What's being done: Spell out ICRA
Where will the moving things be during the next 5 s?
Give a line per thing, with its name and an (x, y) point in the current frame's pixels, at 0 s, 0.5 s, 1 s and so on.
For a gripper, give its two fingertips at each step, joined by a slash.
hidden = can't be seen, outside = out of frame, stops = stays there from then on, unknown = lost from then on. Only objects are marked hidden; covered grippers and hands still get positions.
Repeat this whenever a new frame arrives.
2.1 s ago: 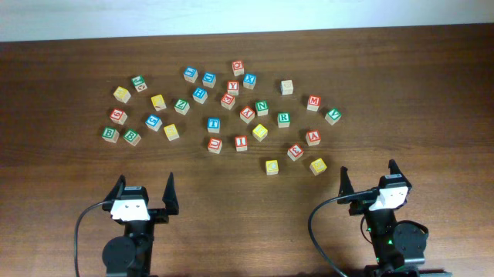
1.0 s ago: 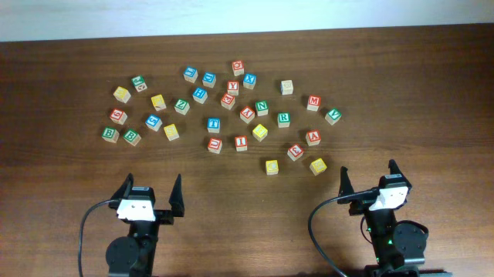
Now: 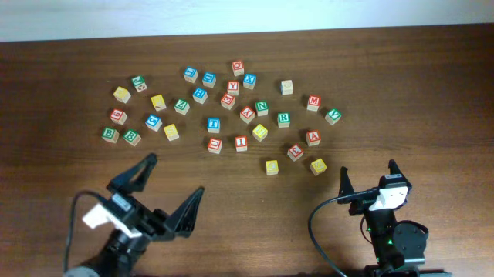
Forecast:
robot's left gripper: (154, 154)/(195, 181) (177, 127)/(212, 155) (188, 133)/(222, 148) (193, 140)/(229, 151) (194, 142)/(230, 152) (193, 144)/(229, 154) (193, 144)/(229, 154) (194, 145)/(230, 155) (205, 151)/(239, 157) (208, 152)/(241, 156) (192, 157)/(228, 159)

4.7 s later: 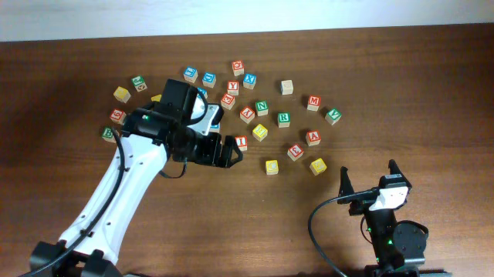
robot's left gripper: (203, 153)/(237, 157) (191, 158)/(228, 159) (193, 160)/(229, 159) (199, 157)/(235, 156) (224, 164)/(260, 168) (240, 175)/(276, 177) (232, 174)/(270, 171) (223, 176)/(261, 174) (210, 170)/(248, 164) (200, 170)/(237, 162) (176, 158)/(212, 147)

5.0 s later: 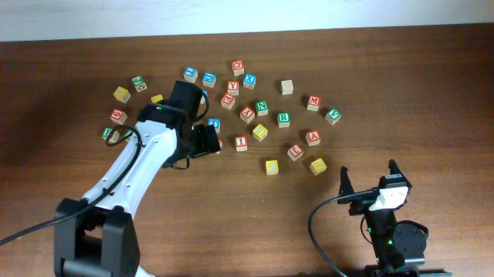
robot's left gripper: (176, 158)/(212, 147) (175, 153)/(206, 144) (192, 148)/(227, 146) (203, 150)/(238, 148) (203, 145)/(239, 143) (229, 148)/(260, 148) (228, 147)/(252, 147) (233, 145)/(251, 144) (232, 146)/(249, 145) (236, 142)/(249, 141) (238, 142)/(247, 141)

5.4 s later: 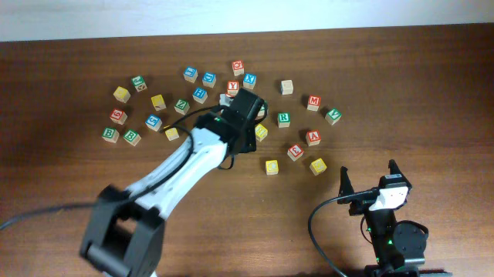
robot's left gripper: (233, 140)/(242, 140) (212, 185)/(221, 185) (214, 189)/(224, 188) (213, 185)/(223, 184) (211, 193)/(226, 192) (212, 191)/(224, 190) (212, 190)/(224, 189) (213, 189)/(225, 188) (214, 190)/(224, 189) (211, 187)/(221, 187) (205, 186)/(223, 186)

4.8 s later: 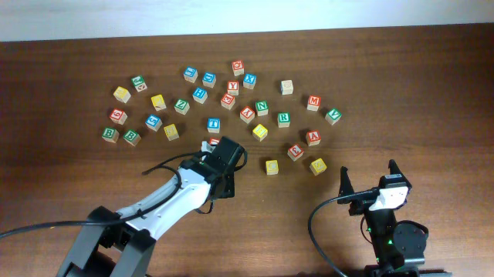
robot's left gripper: (209, 186)/(219, 186) (200, 184)/(227, 184) (136, 159)/(175, 141) (108, 175)/(142, 147) (162, 168)/(198, 154) (226, 166)/(265, 165) (246, 171)/(280, 169) (255, 168)/(278, 168) (259, 165)/(280, 164) (259, 166)/(273, 166) (259, 164)/(270, 165)

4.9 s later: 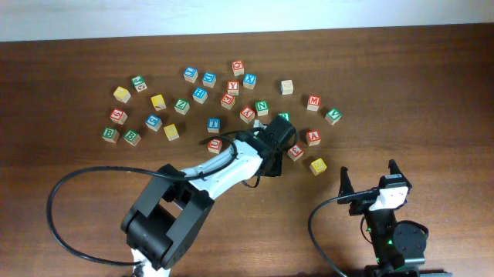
robot's left gripper: (258, 165)/(269, 166) (257, 165)/(269, 166) (255, 170)/(262, 171) (235, 181)/(244, 181) (228, 182)/(237, 181) (228, 182)/(237, 181) (228, 186)/(238, 185) (227, 185)/(237, 184) (227, 179)/(242, 178) (203, 135)/(222, 130) (122, 154)/(159, 131)

